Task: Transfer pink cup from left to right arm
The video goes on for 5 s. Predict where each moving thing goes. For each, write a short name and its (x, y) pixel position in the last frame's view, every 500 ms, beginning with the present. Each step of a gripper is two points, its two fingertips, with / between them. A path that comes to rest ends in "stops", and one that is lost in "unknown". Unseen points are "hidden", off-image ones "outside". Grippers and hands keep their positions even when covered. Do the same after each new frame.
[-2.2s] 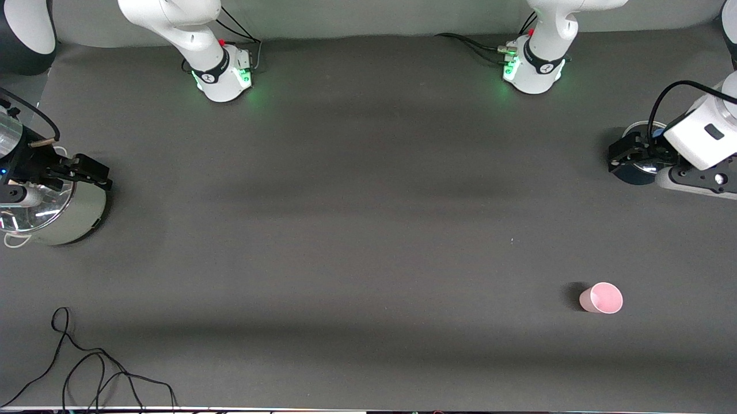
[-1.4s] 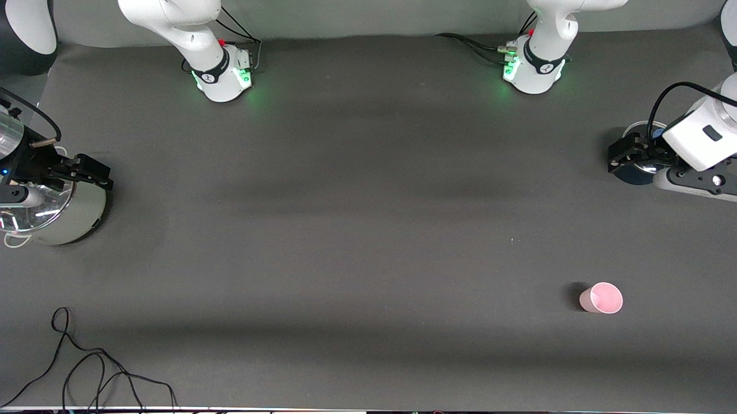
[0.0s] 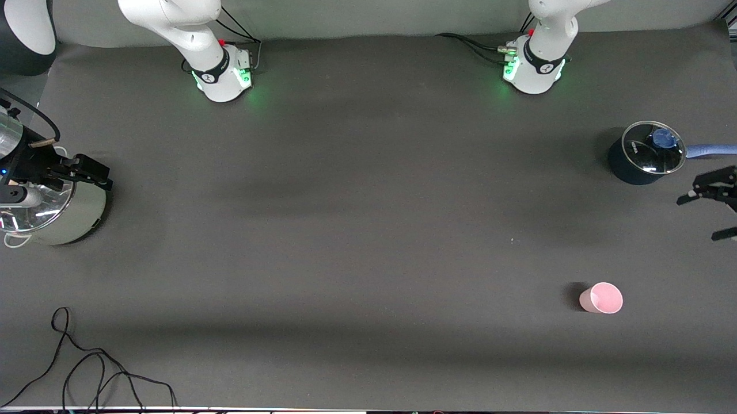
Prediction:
robot's left gripper: (678, 202)/(710, 235) (655, 243)/(678, 276) (622, 258)/(642, 288) (605, 261)/(623, 290) (601, 264)/(621, 292) (598, 268)/(619, 297) (590, 274)/(611, 302) (588, 280)/(610, 307) (582, 285)/(604, 312) (584, 292)/(599, 311) (587, 302)/(604, 322)

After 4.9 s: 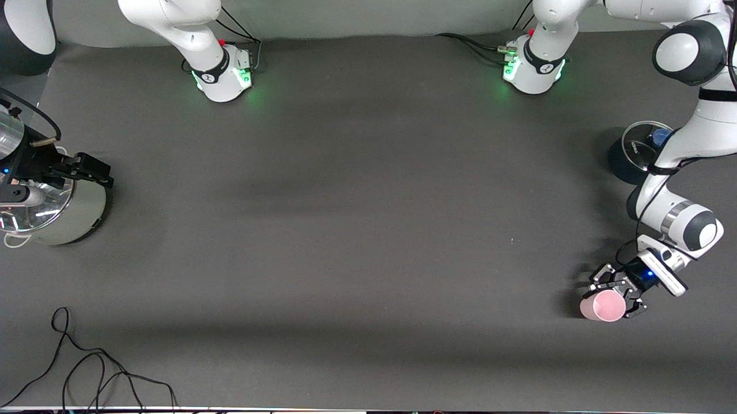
pink cup: (603, 306) (569, 302) (535, 298) (484, 280) (411, 240) (368, 209) (356, 196) (365, 202) stops
robot's left gripper: (586, 300)/(603, 319) (585, 321)/(605, 340) (541, 317)/(562, 336) (465, 269)/(485, 291) (394, 227)/(412, 250) (356, 202)/(375, 227) (347, 189)/(367, 214) (354, 196)/(375, 221) stops
robot's right gripper: (65, 184)/(110, 184) (64, 184)/(109, 184) (64, 184)/(109, 184) (62, 184)/(107, 184) (58, 181)/(102, 182) (96, 180)/(132, 178) (183, 175)/(221, 179) (253, 177)/(291, 187) (296, 190)/(334, 199) (304, 198)/(345, 200) (308, 201)/(350, 201)

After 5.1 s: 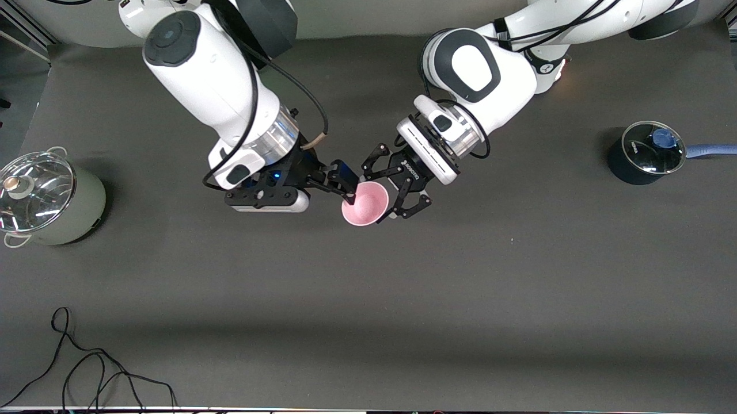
pink cup: (365, 202) (365, 202) (359, 204) (346, 207) (291, 219) (235, 231) (185, 243) (192, 244) (200, 245) stops
robot's left gripper: (355, 196)/(376, 221) (354, 195)/(375, 220) (352, 193)/(372, 218) (352, 189)/(378, 221) (358, 194)/(389, 228) (438, 252)/(476, 280) (490, 275)/(528, 300) (497, 279)/(529, 304) (501, 279)/(523, 302) (509, 281)/(517, 300) (518, 281)/(516, 296)
robot's right gripper: (310, 201)/(352, 201) (316, 205)/(357, 205) (332, 208)/(350, 208) (338, 211)/(341, 210) (316, 217)/(319, 217) (207, 230)/(210, 230) (171, 249)/(173, 248) (183, 254)/(185, 254) (189, 249)/(191, 249) (186, 248)/(196, 246) (154, 242)/(186, 236)

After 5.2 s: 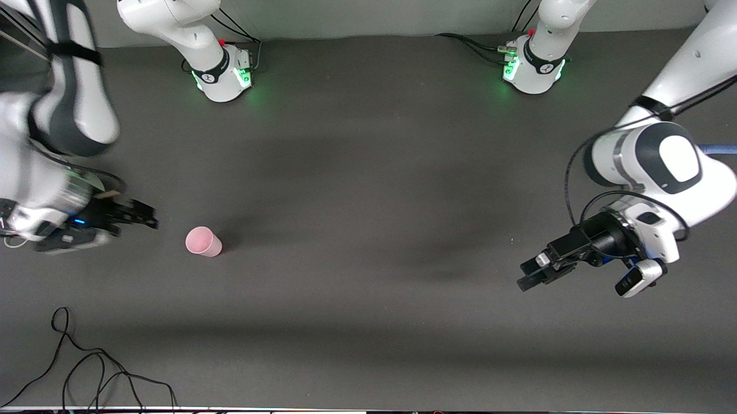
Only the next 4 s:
robot's left gripper: (523, 273)/(520, 288) (563, 239)/(567, 248) (619, 207)/(642, 214) (623, 190)/(666, 191) (624, 195)/(670, 192) (616, 191)/(664, 191) (605, 183)/(654, 183) (612, 178)/(661, 178) (612, 174)/(660, 175)
robot's right gripper: (120, 232)/(155, 225) (42, 194)/(81, 188) (28, 184)/(67, 180) (26, 176)/(68, 171) (52, 175)/(96, 172) (42, 179)/(87, 177) (48, 180)/(92, 179) stops

